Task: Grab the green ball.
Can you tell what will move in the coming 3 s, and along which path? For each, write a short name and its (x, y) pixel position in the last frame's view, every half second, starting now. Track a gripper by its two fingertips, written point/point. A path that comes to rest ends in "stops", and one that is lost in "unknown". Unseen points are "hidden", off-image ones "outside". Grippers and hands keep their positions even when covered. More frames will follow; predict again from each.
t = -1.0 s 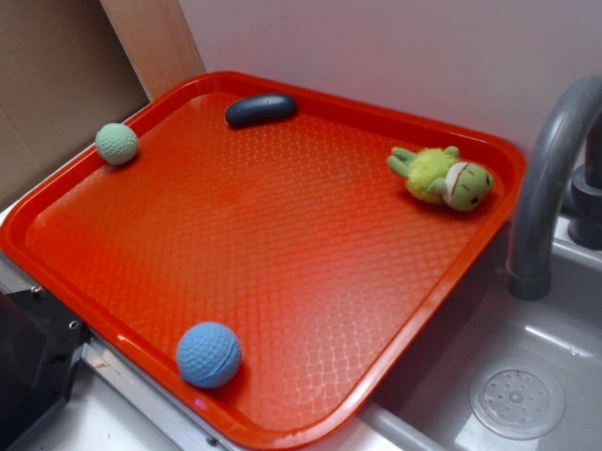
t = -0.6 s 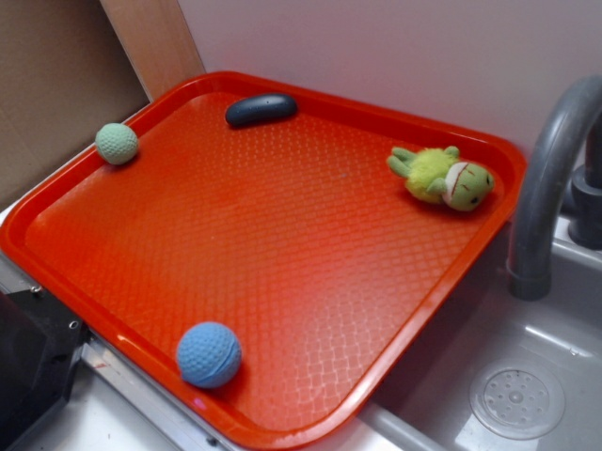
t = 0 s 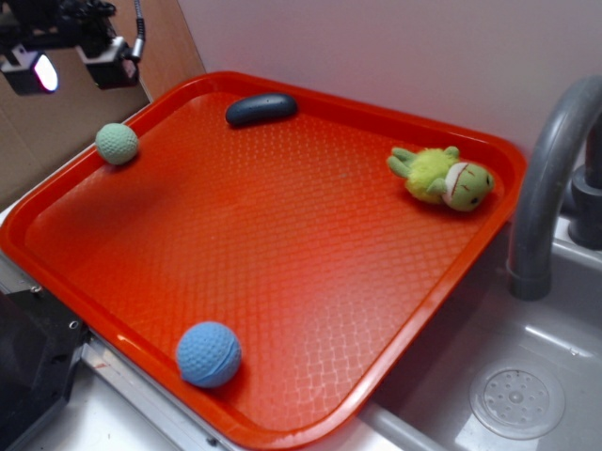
robot's right gripper: (54, 73)/(119, 69) (74, 122)/(137, 111) (107, 139)/(166, 133) (123, 137)/(169, 135) (130, 132)/(158, 132) (131, 133)/(150, 133) (112, 115)/(129, 116)

